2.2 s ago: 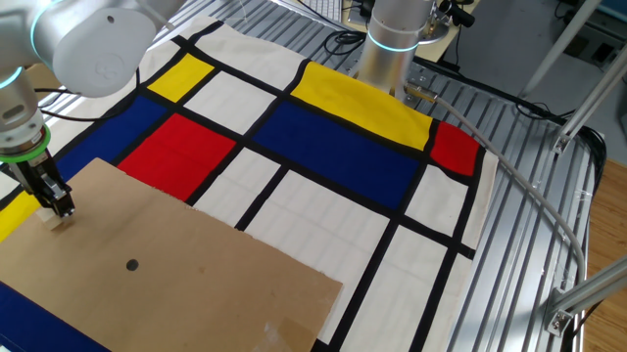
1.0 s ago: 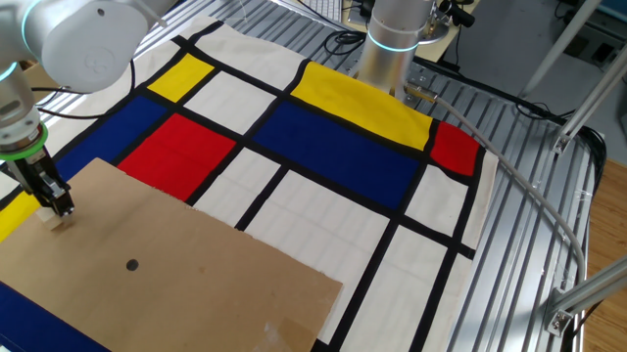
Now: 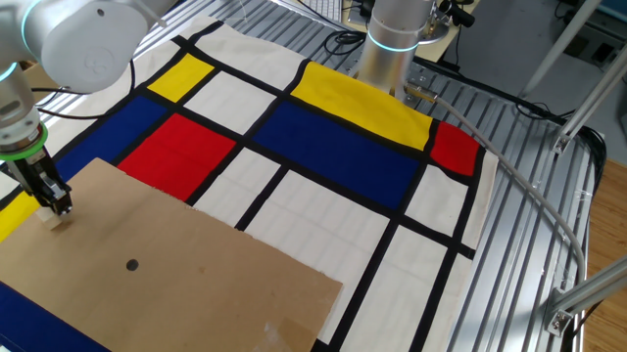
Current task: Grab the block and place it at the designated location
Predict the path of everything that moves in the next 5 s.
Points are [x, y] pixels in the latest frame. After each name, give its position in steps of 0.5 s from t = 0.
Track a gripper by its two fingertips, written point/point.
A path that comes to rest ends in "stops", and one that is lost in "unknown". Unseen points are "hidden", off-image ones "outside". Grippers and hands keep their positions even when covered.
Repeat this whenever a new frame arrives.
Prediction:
gripper: [65, 216]/[56, 209] [64, 215]/[55, 208] [62, 211]/[53, 204] [61, 211]/[52, 204] [60, 207]/[51, 199] [58, 207]/[49, 200] [62, 213]/[53, 205] [65, 220]/[56, 212] [68, 226]/[59, 218] stops

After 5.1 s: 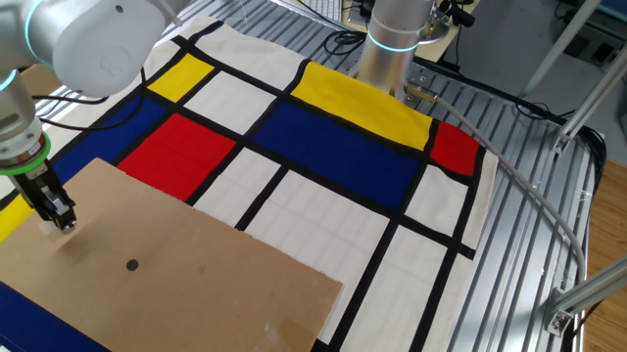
small wooden block: [53, 229] [53, 229] [54, 229] [54, 228] [55, 228] [54, 230] [54, 230] [61, 241] [69, 254] [71, 259] [76, 264]
gripper: [70, 229]/[61, 221] [69, 228]/[60, 221] [70, 228]/[60, 221] [72, 226]/[61, 220] [71, 231]/[59, 225] [78, 235]/[67, 230] [80, 245]/[68, 239] [85, 248]/[74, 242] [85, 253]/[74, 247] [90, 257]/[79, 250] [94, 265]/[83, 258]

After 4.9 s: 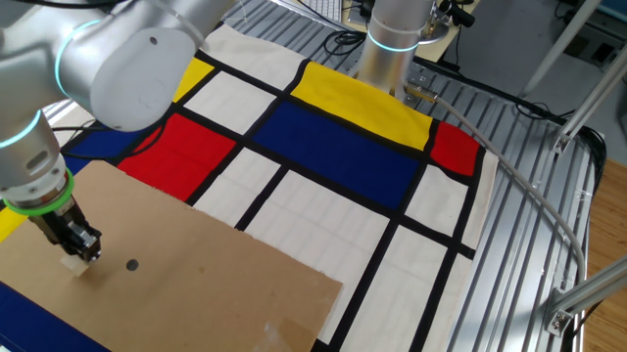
small wooden block: [75, 263] [76, 267] [76, 267] [82, 275] [83, 274] [83, 275] [83, 275] [83, 275] [83, 273] [79, 270] [78, 270]
gripper: [92, 260]/[81, 253] [96, 268]/[85, 261] [100, 270]/[89, 263] [98, 272]/[88, 265] [100, 270]/[89, 263] [99, 271]/[87, 265] [101, 269]/[88, 264] [101, 269]/[88, 265] [99, 271]/[87, 265] [98, 265]/[85, 260] [94, 263]/[81, 257]

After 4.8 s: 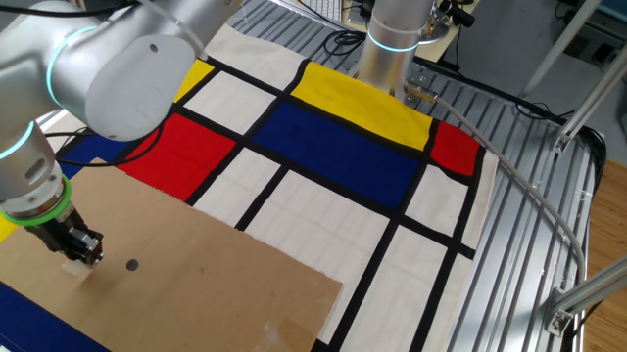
small wooden block: [76, 268] [81, 273] [85, 278] [92, 286] [97, 291] stops
gripper: [94, 263]/[81, 257] [96, 263]/[83, 257] [102, 273]/[90, 267] [109, 282]/[97, 275] [113, 286]/[101, 279] [114, 290]/[102, 283] [114, 289]/[103, 282] [119, 293]/[96, 277] [119, 283]/[78, 254] [107, 277]/[73, 251] [101, 264]/[79, 248]

